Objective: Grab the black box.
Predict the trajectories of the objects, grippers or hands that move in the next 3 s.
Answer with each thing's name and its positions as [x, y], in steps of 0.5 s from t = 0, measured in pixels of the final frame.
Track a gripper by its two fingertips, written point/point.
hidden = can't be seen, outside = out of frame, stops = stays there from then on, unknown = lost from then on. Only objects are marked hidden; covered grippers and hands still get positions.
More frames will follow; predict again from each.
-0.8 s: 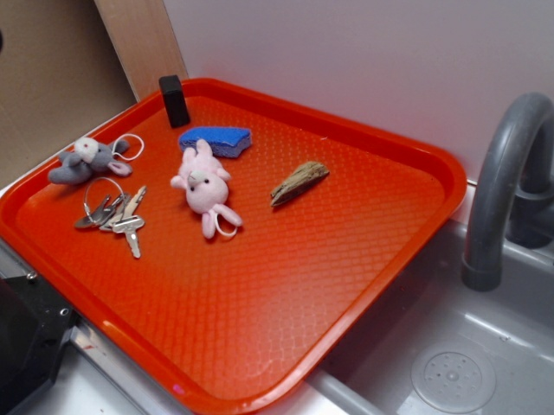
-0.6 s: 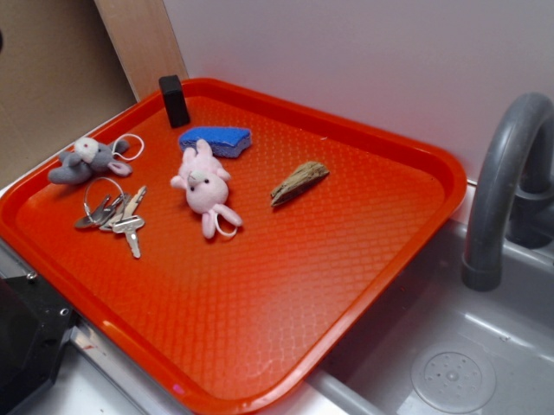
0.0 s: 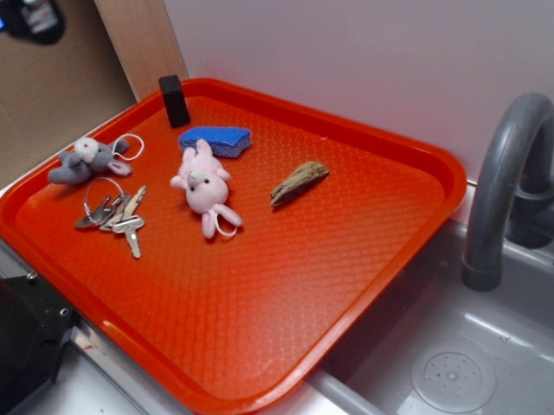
black box: [174, 101] [174, 101] [174, 101] [172, 100] [163, 93] [154, 87] [148, 83]
robot's right gripper: [7, 10]/[48, 17] outside [104, 9]/[163, 1] [122, 45]/[177, 37] [149, 89]/[199, 79] [164, 116]/[200, 109] [145, 57]/[178, 62]

